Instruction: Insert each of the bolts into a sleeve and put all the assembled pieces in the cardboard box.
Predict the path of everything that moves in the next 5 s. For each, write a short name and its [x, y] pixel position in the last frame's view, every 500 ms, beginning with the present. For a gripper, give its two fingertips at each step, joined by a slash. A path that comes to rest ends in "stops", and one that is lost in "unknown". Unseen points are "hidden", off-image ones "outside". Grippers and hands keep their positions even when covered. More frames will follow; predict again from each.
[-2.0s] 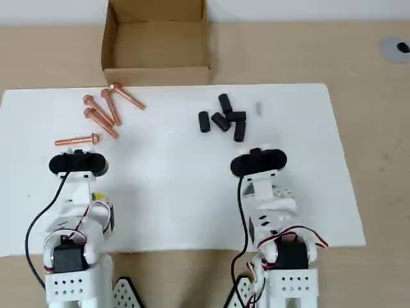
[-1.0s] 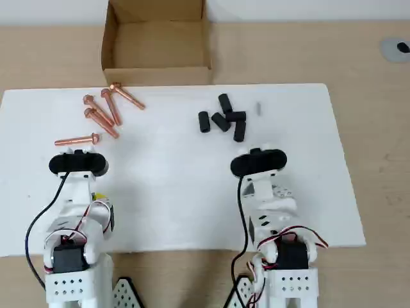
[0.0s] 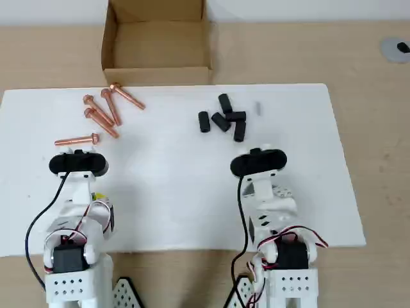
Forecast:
left gripper: [87, 194]/[95, 194] [87, 194]/[95, 194] [87, 194]/[95, 194] [87, 194]/[95, 194] [86, 194]/[94, 193] [87, 177]/[94, 182] [88, 146]/[94, 162] [73, 151]/[76, 172] [71, 139]/[73, 161] [80, 122]/[81, 141] [87, 124]/[89, 140]
right gripper: [250, 189]/[258, 187] [250, 189]/[258, 187] [250, 189]/[258, 187] [250, 189]/[258, 187] [250, 189]/[258, 187] [263, 167]/[270, 164] [290, 110]/[298, 108] [313, 138]/[322, 137] [312, 169]/[322, 167] [307, 176]/[322, 173] [307, 176]/[322, 173]

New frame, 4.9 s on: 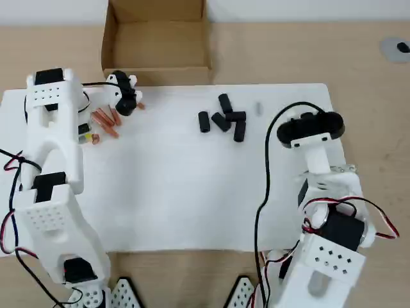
copper bolt: [78, 140] [78, 141] [80, 141] [81, 142] [74, 136] [70, 141] [74, 158] [78, 165] stops
left gripper: [86, 123]/[88, 139] [88, 132]/[90, 144] [88, 132]/[91, 143] [89, 132]/[92, 142] [75, 117]/[86, 119] [66, 122]/[81, 118] [69, 148]/[81, 145] [71, 155]/[82, 151] stops
right gripper: [307, 176]/[322, 173] [307, 175]/[322, 172] [307, 175]/[322, 172] [307, 175]/[322, 172] [281, 149]/[296, 147] [244, 125]/[258, 122] [222, 121]/[238, 117] [230, 123]/[247, 121] [233, 125]/[251, 125] [235, 128]/[254, 128] [234, 131]/[253, 131]

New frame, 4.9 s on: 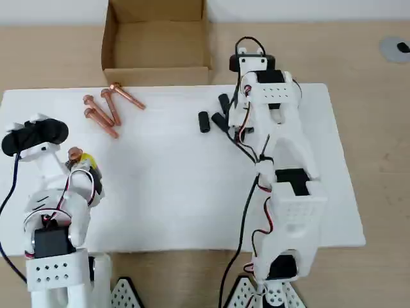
black sleeve: [240, 132] [240, 132] [241, 132] [241, 132] [235, 135] [222, 147] [206, 163] [201, 166] [200, 165] hidden hidden
right gripper: [234, 130]/[253, 130] [233, 133]/[250, 132] [235, 133]/[249, 132] [234, 134]/[248, 132] [228, 138]/[242, 134] [216, 150]/[229, 144] [201, 166]/[213, 159] [196, 169]/[208, 162] [194, 168]/[205, 161] [192, 169]/[203, 162] [190, 172]/[201, 164]

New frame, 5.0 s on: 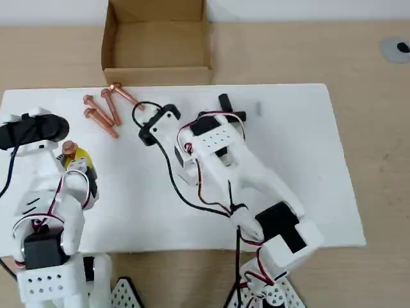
copper bolt: [74, 162] [74, 162] [74, 162] [72, 161] [69, 159] [67, 158] [100, 169] [133, 177] [136, 168] [133, 162] [131, 166]
black sleeve: hidden hidden hidden hidden hidden [202, 142] [174, 164] [151, 181] [151, 180] [150, 179] [149, 176]
left gripper: [65, 153]/[78, 148] [65, 153]/[78, 148] [65, 153]/[78, 148] [59, 154]/[74, 147] [54, 155]/[70, 146] [49, 157]/[66, 145] [81, 164]/[102, 159] [115, 169]/[138, 168] [119, 160]/[141, 160] [115, 155]/[138, 154] [113, 158]/[135, 158]
right gripper: [190, 172]/[201, 164] [186, 170]/[197, 161] [186, 169]/[197, 160] [189, 161]/[201, 152] [191, 152]/[205, 144] [194, 144]/[209, 135] [166, 167]/[179, 156] [144, 186]/[156, 173] [144, 185]/[155, 172] [143, 184]/[154, 169] [142, 181]/[153, 167]

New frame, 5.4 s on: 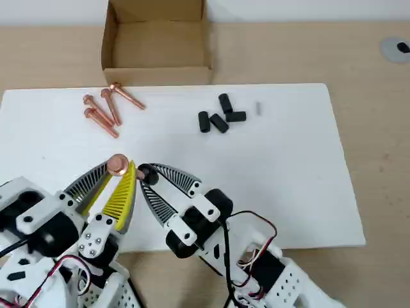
copper bolt: [129, 169] [133, 168] [133, 161] [131, 152] [120, 161] [125, 167] [130, 169] [128, 166] [130, 164] [134, 165] [139, 166]
left gripper: [111, 161]/[133, 160] [116, 159]/[138, 159] [116, 152]/[138, 151] [114, 143]/[136, 141] [101, 155]/[124, 152] [105, 161]/[128, 159] [110, 162]/[133, 161] [109, 159]/[131, 157] [111, 157]/[133, 155] [116, 157]/[138, 156] [115, 157]/[138, 157]

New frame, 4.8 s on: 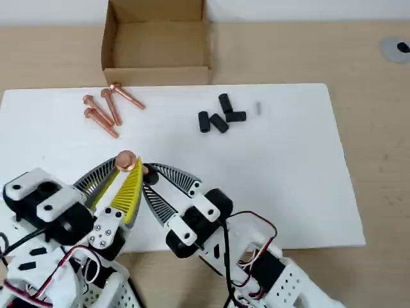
copper bolt: [135, 166] [144, 165] [153, 163] [172, 149] [184, 65] hidden [181, 10] [197, 30] hidden hidden hidden
black sleeve: [149, 174] [154, 171] [158, 168] [174, 154] [185, 74] [175, 10] [182, 15] [198, 32] hidden hidden hidden
left gripper: [118, 157]/[140, 157] [111, 156]/[135, 158] [105, 155]/[131, 160] [81, 146]/[106, 145] [63, 145]/[86, 136] [66, 153]/[89, 145] [67, 160]/[90, 152] [59, 162]/[82, 154] [57, 161]/[80, 153] [55, 161]/[78, 153] [49, 155]/[70, 144]
right gripper: [142, 180]/[153, 164] [146, 176]/[158, 160] [150, 172]/[163, 156] [165, 156]/[180, 141] [175, 75]/[192, 64] [166, 13]/[183, 6] [174, 18]/[190, 14] [190, 35]/[205, 33] [188, 38]/[204, 35] [186, 40]/[203, 36] [186, 40]/[205, 35]

